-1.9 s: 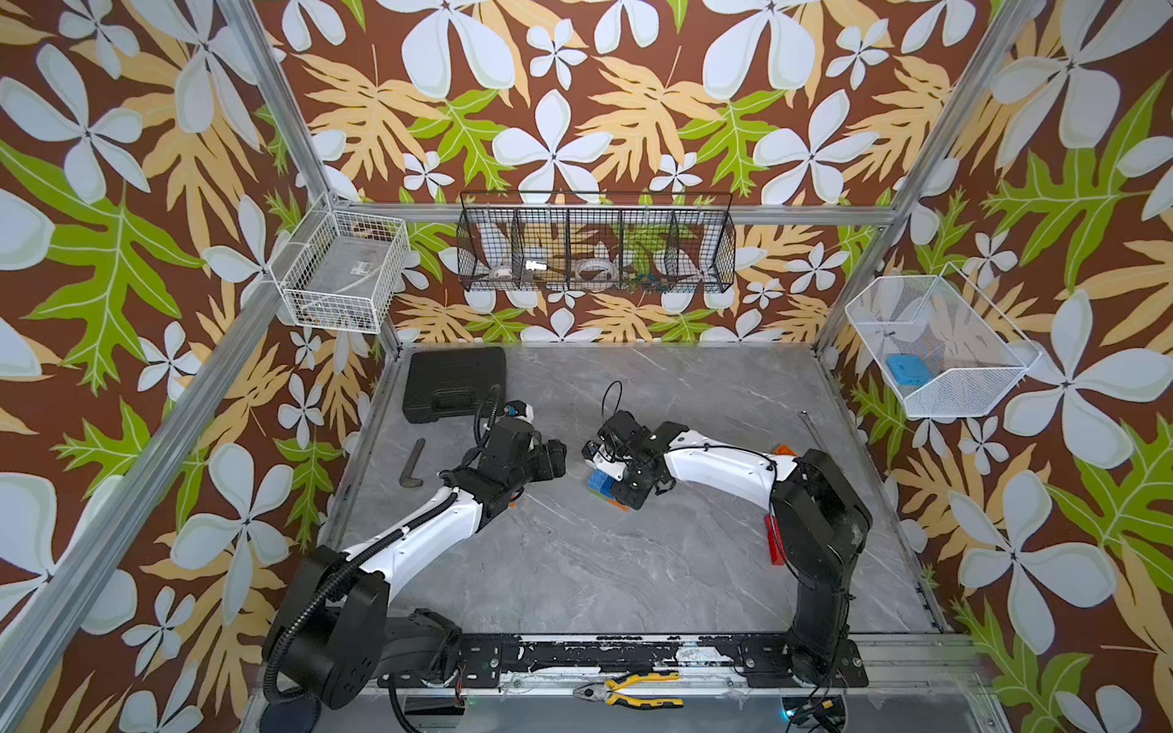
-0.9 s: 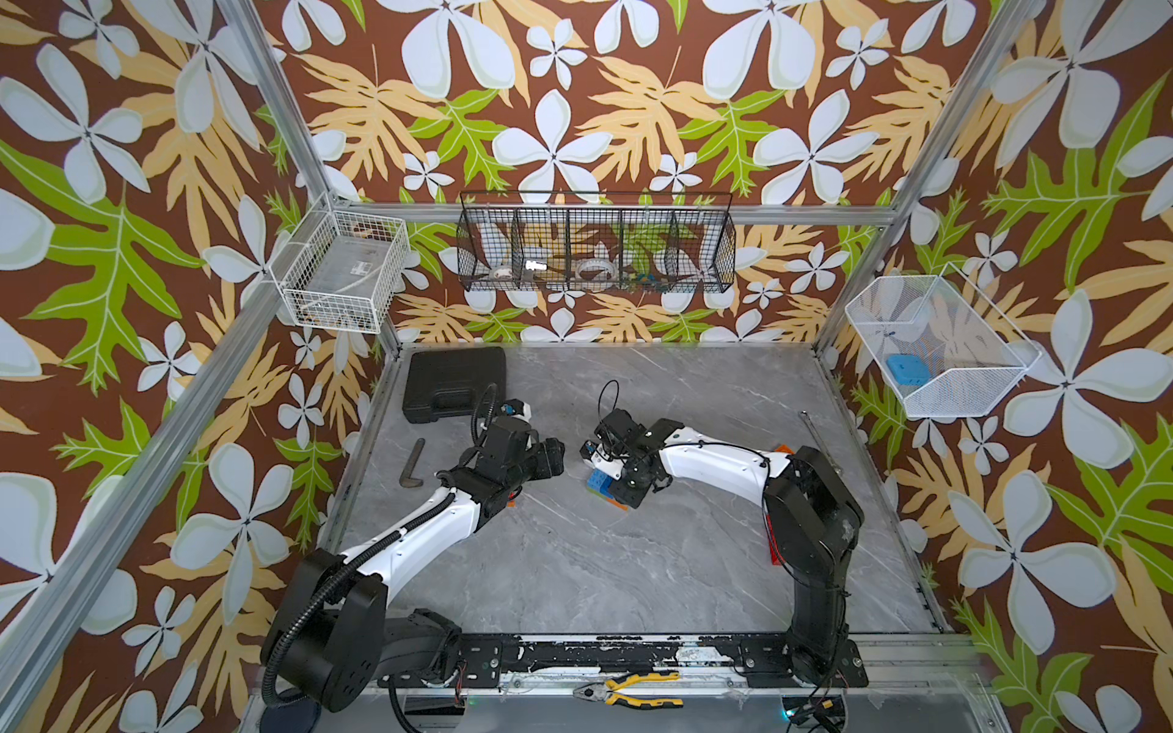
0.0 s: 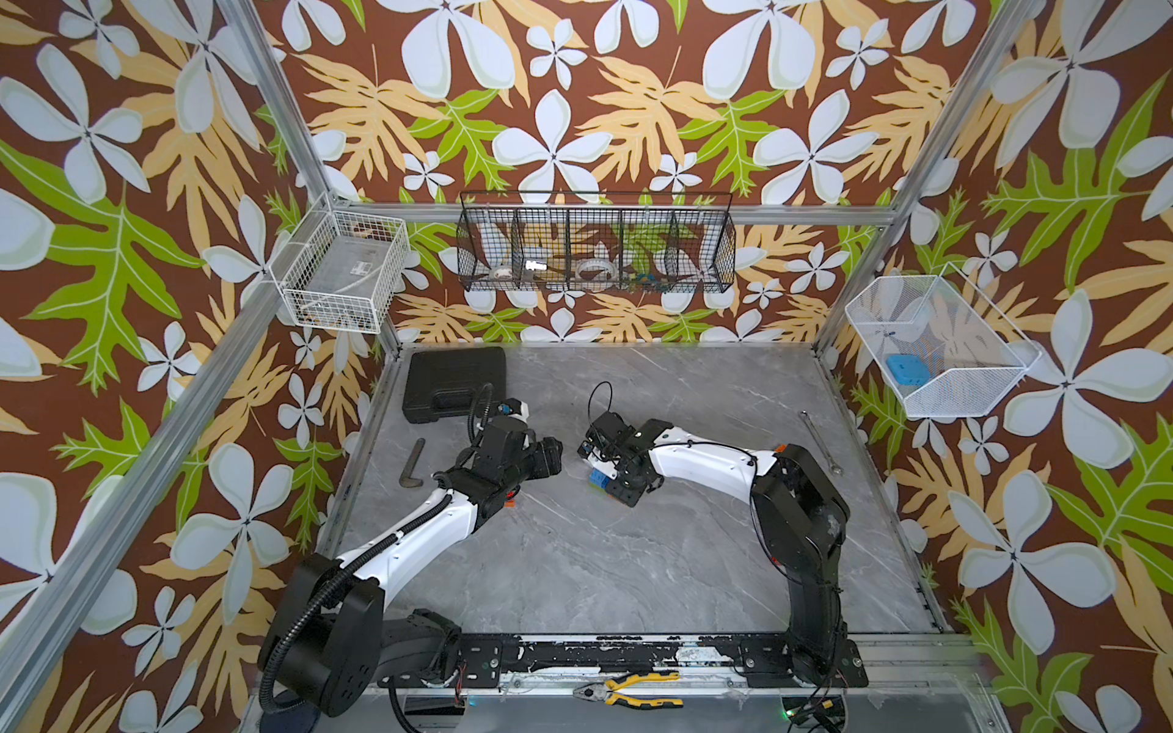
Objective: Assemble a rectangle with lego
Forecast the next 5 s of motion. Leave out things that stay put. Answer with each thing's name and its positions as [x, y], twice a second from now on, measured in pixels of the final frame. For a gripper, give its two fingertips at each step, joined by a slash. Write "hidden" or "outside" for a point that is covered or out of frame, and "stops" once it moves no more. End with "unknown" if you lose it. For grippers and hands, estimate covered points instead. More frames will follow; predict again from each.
blue and lime lego assembly: [614, 482] [616, 480] [617, 480] [619, 481] [619, 482] [607, 484] [607, 484] [603, 484] [584, 485] [559, 482] [559, 482]
robot's left gripper: [528, 450]/[560, 445] [529, 450]/[561, 445] [550, 447]/[574, 444] [607, 466]/[612, 466] [611, 475]/[612, 475] [607, 486]/[608, 486] [606, 464]/[616, 464] [541, 431]/[579, 430] [524, 434]/[562, 431] [521, 433]/[559, 430] [517, 413]/[562, 406]
robot's right gripper: [623, 497]/[633, 480] [623, 501]/[640, 471] [647, 469]/[654, 466] [629, 480]/[630, 480] [625, 491]/[626, 491] [622, 491]/[623, 492] [624, 455]/[632, 456] [624, 485]/[644, 489] [594, 492]/[612, 495] [571, 479]/[586, 483] [691, 435]/[714, 443]

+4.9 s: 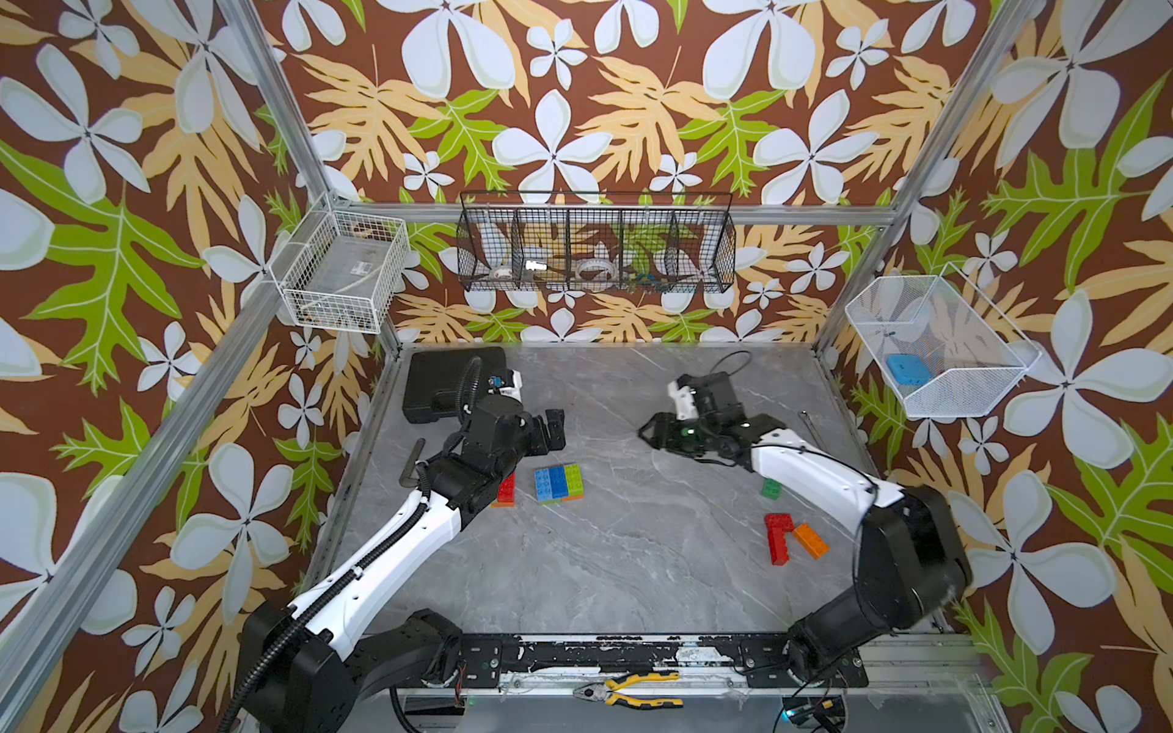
short orange lego brick: hidden [784, 454] hidden hidden hidden hidden hidden hidden hidden [662, 444] [663, 425]
robot's left gripper: [515, 419]/[561, 414] [623, 426]/[662, 432] [637, 442]/[677, 455] [597, 429]/[643, 437] [601, 435]/[641, 441] [606, 436]/[639, 441] [593, 436]/[621, 441] [648, 449]/[673, 467] [653, 434]/[672, 450] [666, 439]/[674, 448] [666, 425]/[676, 436]
robot's right gripper: [636, 436]/[656, 441] [771, 489]/[805, 504] [745, 516]/[771, 529] [764, 453]/[799, 470] [767, 447]/[798, 462] [769, 449]/[794, 464] [754, 438]/[767, 446] [666, 432]/[673, 443] [657, 435]/[662, 447] [656, 441]/[660, 452] [737, 414]/[746, 437]

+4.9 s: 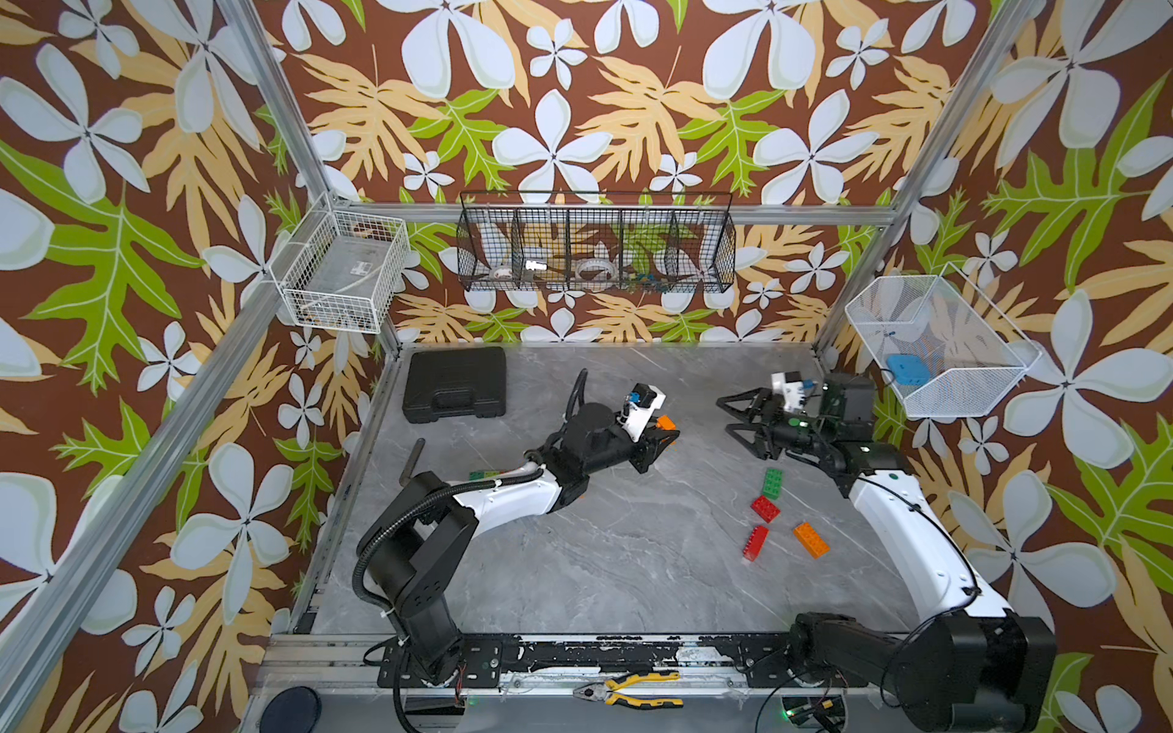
short orange lego brick: [663, 425] hidden hidden hidden hidden [643, 476] stops
robot's left gripper: [667, 423]/[678, 433] [650, 449]/[654, 462] [651, 449]/[658, 480] [615, 411]/[637, 442] [543, 381]/[588, 391] [546, 379]/[590, 387] [557, 390]/[594, 396] [565, 393]/[598, 399] [569, 396]/[599, 402] stops
robot's right gripper: [715, 404]/[722, 427] [747, 457]/[766, 477] [725, 465]/[745, 479] [662, 434]/[670, 437] [653, 460]/[655, 460] [690, 449]/[702, 453] [788, 527]/[818, 554] [788, 519]/[818, 545] [795, 516]/[819, 535] [780, 485]/[813, 502] [753, 496]/[775, 518]

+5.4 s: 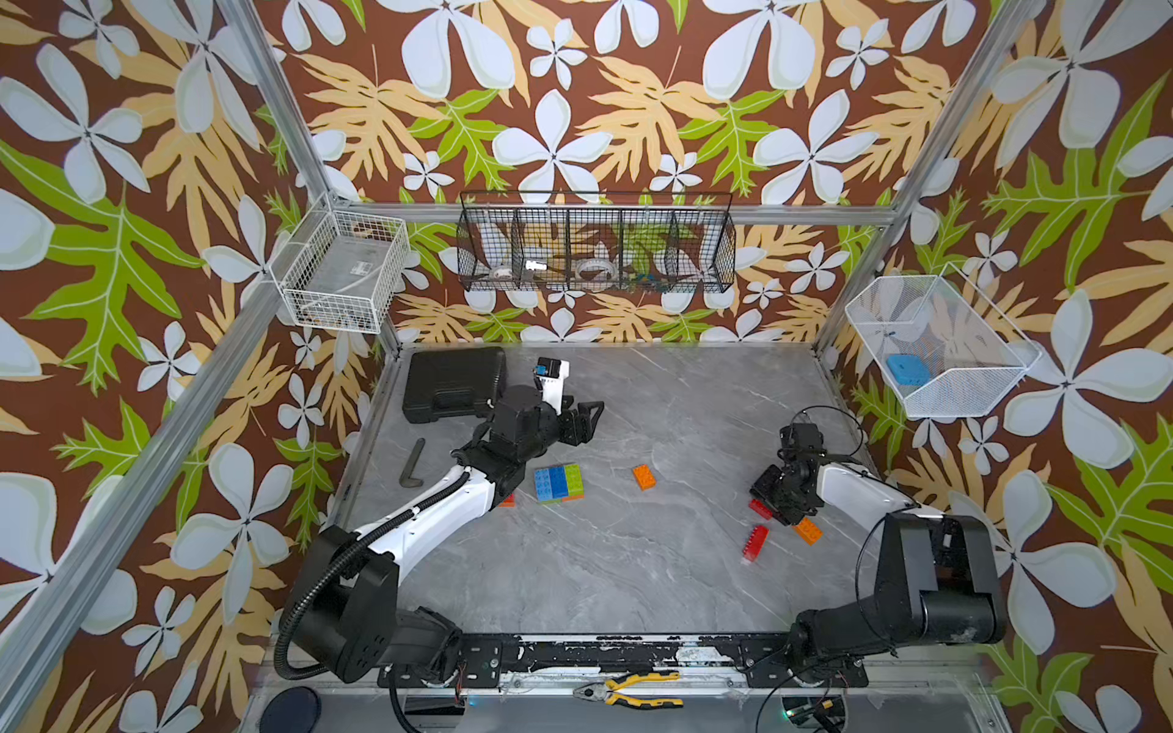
short red lego brick: [761, 508] [712, 500] [688, 498] [671, 497] [658, 496] [656, 495] hidden hidden hidden hidden [654, 493]
robot's right gripper: [754, 497]/[771, 512] [718, 484]/[730, 493] [660, 492]/[674, 505] [659, 482]/[689, 486] [658, 508]/[679, 497] [654, 509]/[671, 500] [650, 503]/[665, 497] stops

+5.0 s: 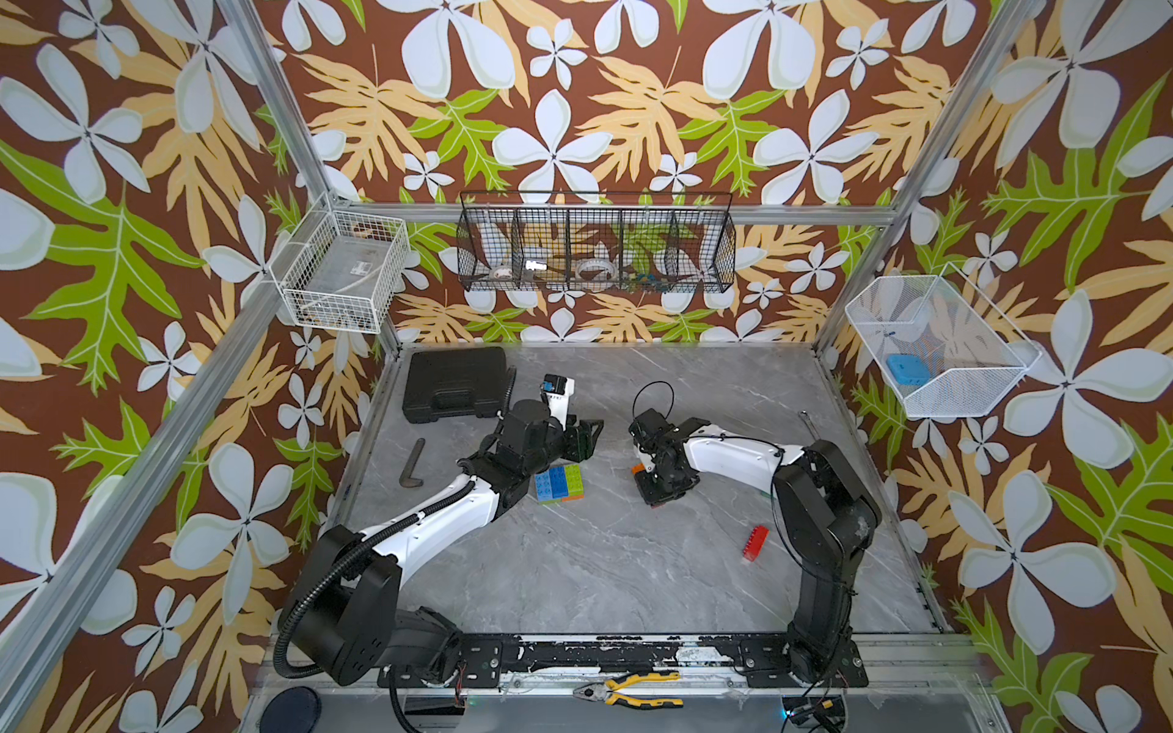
long red lego brick: [755, 542] [755, 542] [755, 542] [755, 542] [753, 539] [742, 526] [720, 503] [737, 521] stops
robot's left gripper: [577, 418]/[602, 423] [578, 418]/[603, 424] [578, 419]/[603, 424] [581, 416]/[610, 423] [613, 432]/[642, 443] [625, 443]/[650, 453] [628, 442]/[653, 451] [627, 441]/[651, 450] [574, 440]/[599, 444] stops
robot's right gripper: [649, 502]/[660, 498] [648, 501]/[660, 497] [643, 501]/[664, 493] [671, 488]/[704, 485] [742, 534]/[773, 551] [730, 508]/[734, 511] [719, 496]/[735, 509] [733, 507]/[756, 518] [640, 479]/[666, 473] [634, 486]/[656, 479] [638, 487]/[653, 482]

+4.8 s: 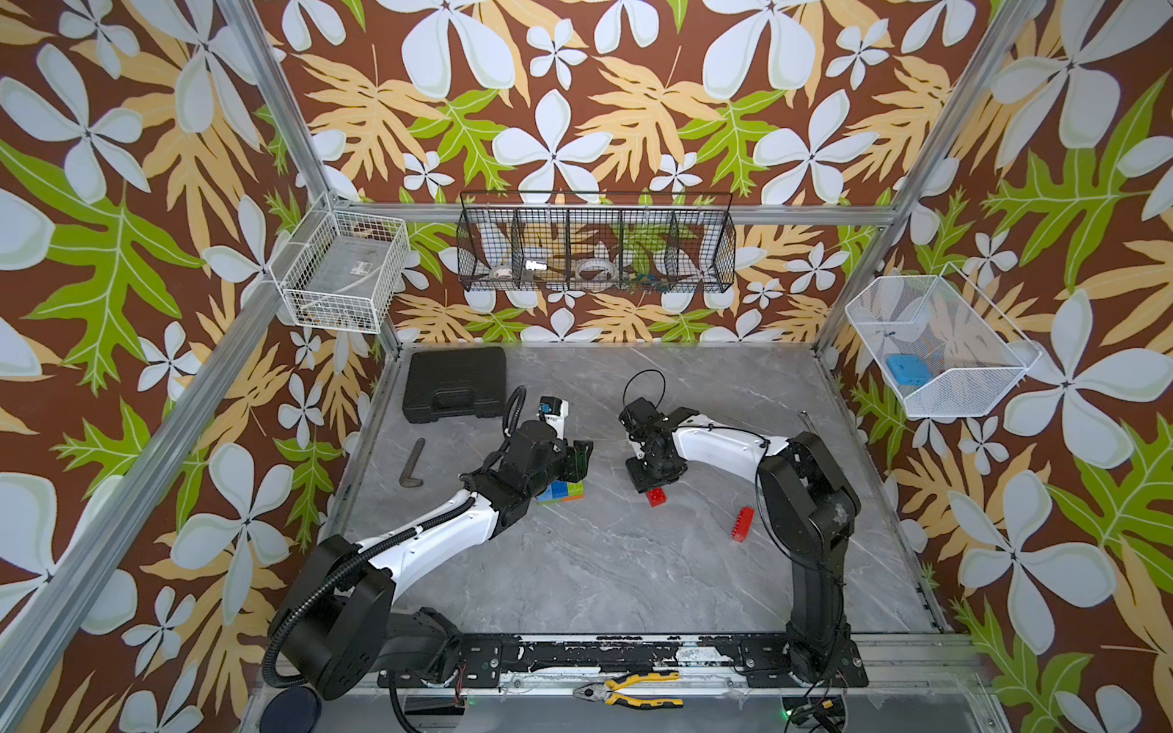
long red lego brick: [742, 522] [742, 522] [742, 522] [746, 525] [723, 489] [693, 448] [686, 442] [686, 442] [684, 454] [704, 505] [713, 531]
robot's left gripper: [567, 442]/[591, 444] [568, 442]/[592, 444] [568, 435]/[594, 439] [634, 452]/[662, 465] [640, 456]/[663, 463] [666, 466]/[693, 468] [677, 458]/[692, 460] [673, 451]/[692, 454] [675, 457]/[687, 461] [702, 521]/[713, 532] [694, 526]/[710, 546]
robot's right gripper: [637, 487]/[654, 481] [640, 488]/[652, 483] [652, 465]/[679, 460] [735, 517]/[763, 529] [728, 490]/[733, 493] [685, 436]/[687, 440] [678, 437]/[680, 441] [677, 435]/[679, 439] [673, 433]/[681, 448] [759, 469]/[775, 482] [750, 486]/[764, 496]

